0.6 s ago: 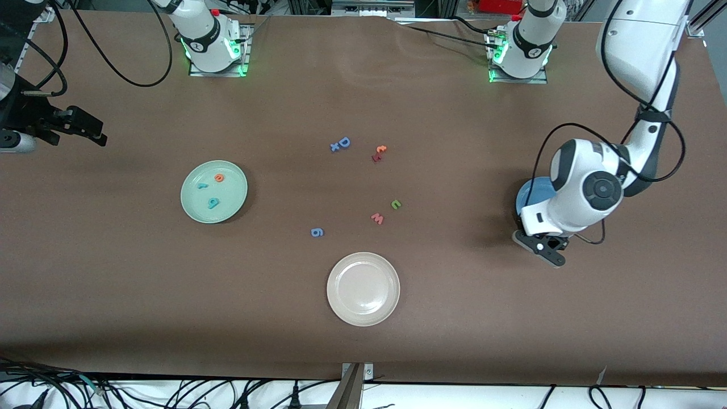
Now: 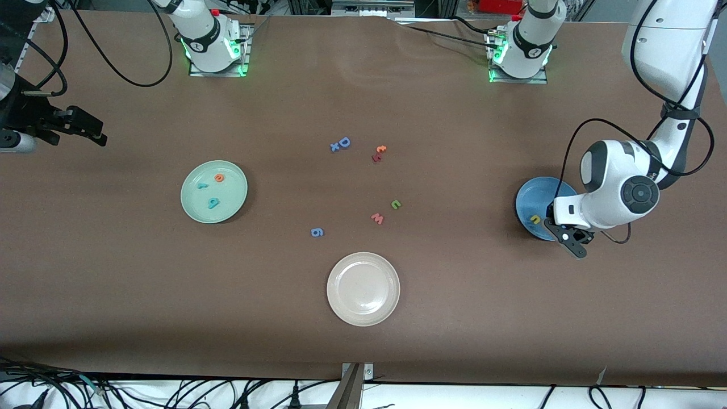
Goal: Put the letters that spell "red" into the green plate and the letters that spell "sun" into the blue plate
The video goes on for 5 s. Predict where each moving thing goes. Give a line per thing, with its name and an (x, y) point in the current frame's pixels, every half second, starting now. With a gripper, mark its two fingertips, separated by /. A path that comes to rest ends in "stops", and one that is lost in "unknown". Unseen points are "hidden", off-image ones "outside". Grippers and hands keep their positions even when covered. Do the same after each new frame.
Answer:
green letter u: (396, 204) (396, 204) (396, 204) (396, 204) hidden hidden hidden hidden hidden hidden (544, 211)
robot's left gripper: (550, 224)/(558, 232) (523, 214)/(546, 236) (451, 196)/(474, 218) (407, 198)/(426, 221) (391, 202)/(409, 224) (393, 203)/(410, 224) (396, 210)/(405, 220) (404, 216)/(410, 224) (470, 232)/(477, 242) (545, 223)/(553, 232) (542, 206)/(554, 221)

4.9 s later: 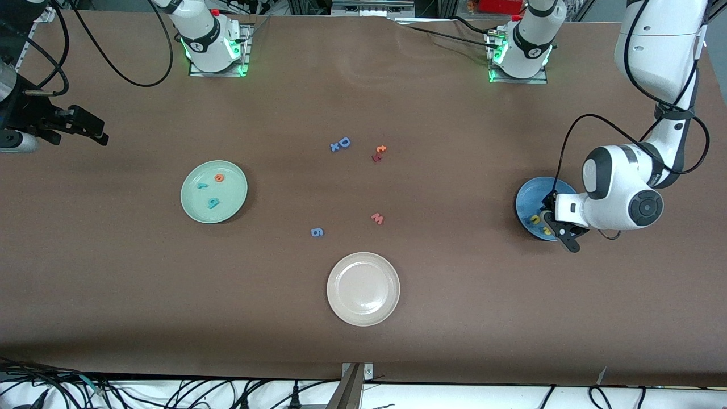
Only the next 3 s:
robot's left gripper: (543, 208)/(553, 219) (553, 210)/(578, 234) (569, 174)/(606, 189) (585, 162)/(626, 171) (604, 166)/(648, 173) (624, 166)/(670, 167) (624, 165)/(670, 165)

